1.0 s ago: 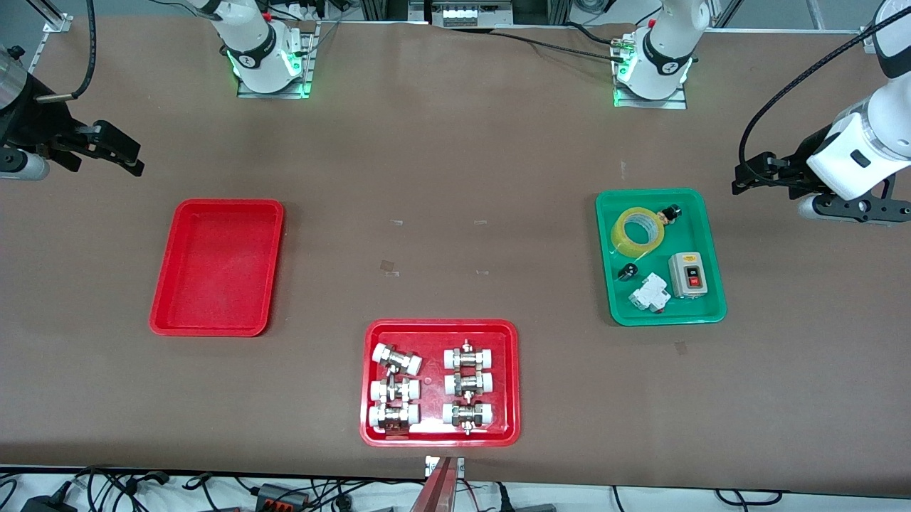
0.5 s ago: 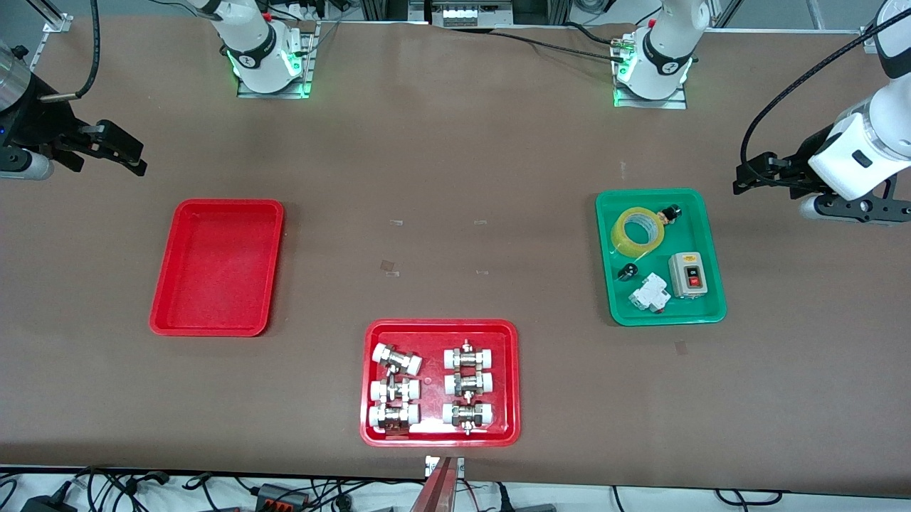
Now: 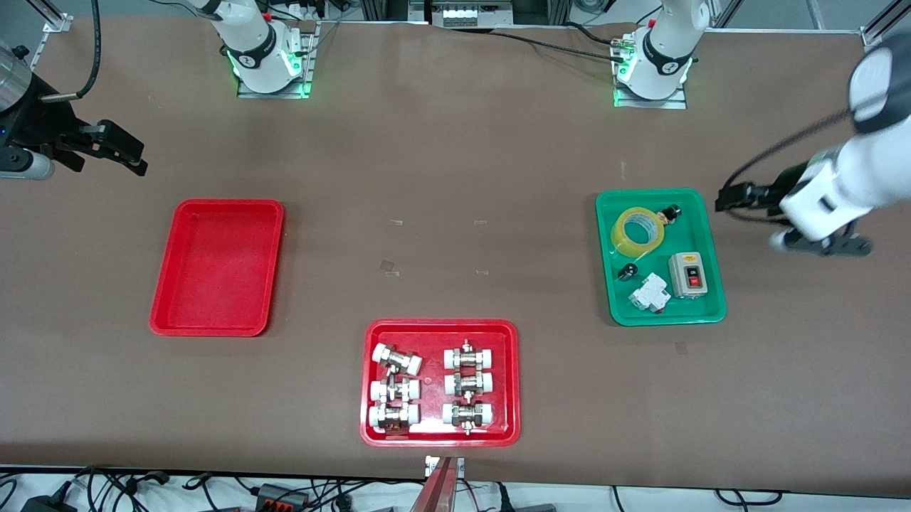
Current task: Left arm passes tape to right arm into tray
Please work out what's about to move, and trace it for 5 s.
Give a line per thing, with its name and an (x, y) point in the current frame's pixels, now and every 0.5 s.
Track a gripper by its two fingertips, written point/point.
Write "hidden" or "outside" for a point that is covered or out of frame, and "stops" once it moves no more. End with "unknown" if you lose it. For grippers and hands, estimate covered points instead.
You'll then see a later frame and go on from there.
yellow tape roll: (638, 230) (638, 230) (638, 230) (638, 230) (638, 230) (635, 227) (633, 223) (552, 227) (451, 234) (396, 253) (367, 260)
robot's left gripper: (716, 208)/(764, 212) (667, 238)/(706, 242) (636, 227)/(671, 228) (633, 222)/(670, 223) (636, 222)/(662, 222) (647, 223)/(655, 223) (657, 224)/(666, 224) (588, 212)/(599, 213) (463, 232)/(473, 232) (398, 252)/(407, 250) (381, 249)/(389, 246)
robot's right gripper: (83, 166)/(141, 170) (84, 166)/(142, 170) (85, 167)/(143, 170) (85, 167)/(143, 170) (85, 167)/(143, 170) (85, 167)/(143, 170) (85, 167)/(143, 170) (89, 168)/(147, 171) (146, 176)/(196, 169) (234, 210)/(266, 196) (292, 260)/(312, 238)

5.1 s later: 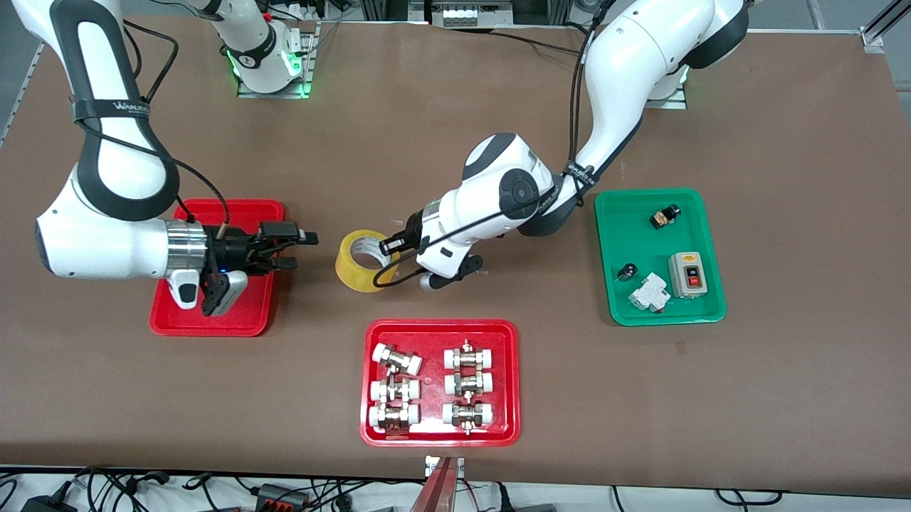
yellow tape roll: (366, 260) (364, 260) (364, 260) (364, 261) (348, 263) (287, 261) (236, 258) (219, 258) (203, 268) (200, 277) (198, 283)
robot's left gripper: (380, 249)/(388, 246) (377, 248)/(385, 244) (376, 248)/(384, 244) (377, 249)/(385, 245) (396, 272)/(423, 262) (570, 254)/(613, 245) (717, 224)/(777, 219) (733, 227)/(791, 221) (730, 225)/(788, 219) (755, 231)/(812, 227) (758, 202)/(819, 200)
robot's right gripper: (296, 261)/(316, 239) (320, 273)/(339, 250) (334, 275)/(352, 253) (342, 272)/(353, 259) (336, 275)/(347, 262) (256, 274)/(265, 264) (217, 265)/(224, 256) (199, 268)/(213, 250) (168, 278)/(193, 253) (164, 277)/(192, 255) (140, 236)/(186, 225)

